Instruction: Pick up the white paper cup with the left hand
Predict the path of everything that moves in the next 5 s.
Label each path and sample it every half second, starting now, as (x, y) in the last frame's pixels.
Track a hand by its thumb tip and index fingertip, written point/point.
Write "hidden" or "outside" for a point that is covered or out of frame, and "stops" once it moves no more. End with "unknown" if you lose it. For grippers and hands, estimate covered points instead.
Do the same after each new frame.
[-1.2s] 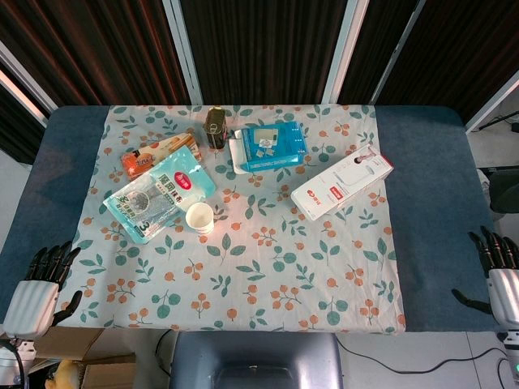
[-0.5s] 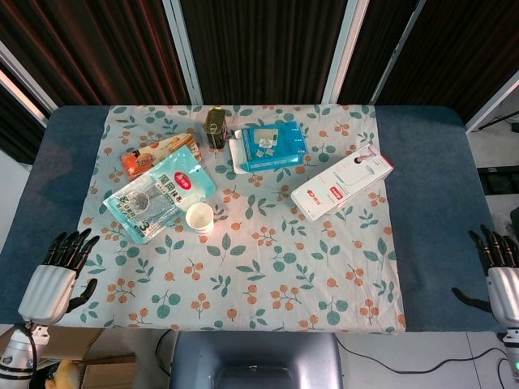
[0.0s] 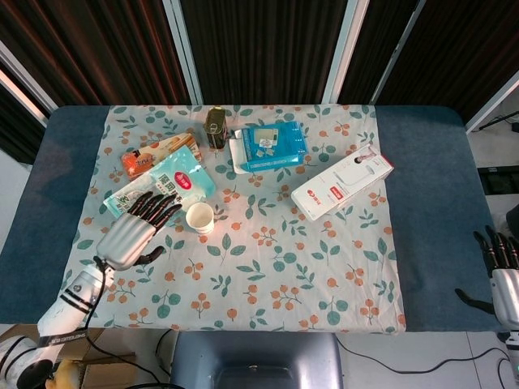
white paper cup: (200, 219) (200, 219) (200, 219) (200, 219) (200, 219) (202, 220) (208, 227) (218, 244) (208, 254) stops
left robot hand: (162, 247)/(181, 205) (194, 245)/(218, 208) (200, 238)/(222, 206) (200, 232)/(221, 202) (200, 232)/(221, 205) (200, 232)/(218, 211) (203, 238)/(219, 214) (210, 252)/(221, 231) (200, 263)/(210, 241) (194, 266)/(207, 230) (196, 264)/(218, 233)

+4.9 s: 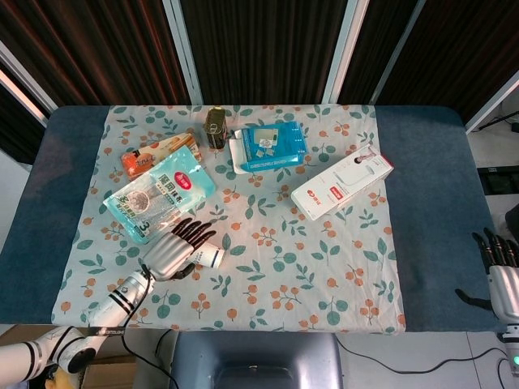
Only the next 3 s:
white paper cup: (205, 254) (205, 254) (205, 254) (204, 254) (214, 252) (220, 247) (213, 245)
left robot hand: (194, 264)/(216, 232) (204, 264)/(229, 240) (204, 267)/(233, 245) (204, 266)/(224, 248) (215, 264)/(232, 242) (222, 258)/(233, 231) (217, 254)/(223, 226)

